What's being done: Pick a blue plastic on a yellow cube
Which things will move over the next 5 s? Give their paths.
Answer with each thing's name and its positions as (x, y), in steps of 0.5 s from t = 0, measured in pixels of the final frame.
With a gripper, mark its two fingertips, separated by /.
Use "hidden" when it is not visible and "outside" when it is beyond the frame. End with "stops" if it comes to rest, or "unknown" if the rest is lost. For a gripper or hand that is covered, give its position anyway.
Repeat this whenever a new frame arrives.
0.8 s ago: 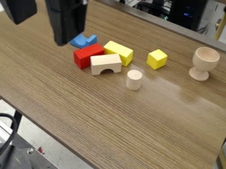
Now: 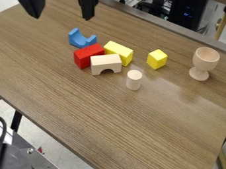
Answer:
blue arch block: (82, 40) (82, 40) (82, 40) (82, 40) (82, 40) (82, 40) (82, 40) (83, 38) (88, 31) (93, 24) (97, 18)
black robot gripper: (37, 18)/(87, 20) (56, 21)/(101, 15) (81, 24)/(116, 14) (87, 29)/(113, 16) (83, 31)/(103, 18) (78, 32)/(95, 20) (72, 38)/(88, 28) (72, 40)/(87, 30) (75, 33)/(89, 24) (79, 26)/(91, 17) (83, 19)/(93, 11)

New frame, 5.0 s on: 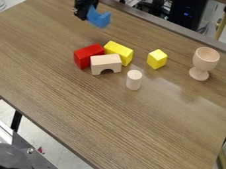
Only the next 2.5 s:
blue arch block: (97, 18) (111, 22) (119, 31) (123, 39) (124, 43) (125, 46)
black robot gripper: (83, 19)/(93, 11) (95, 25)/(104, 16) (103, 35)/(112, 25) (107, 43)/(116, 33) (109, 47)/(118, 36) (110, 49)/(119, 38)

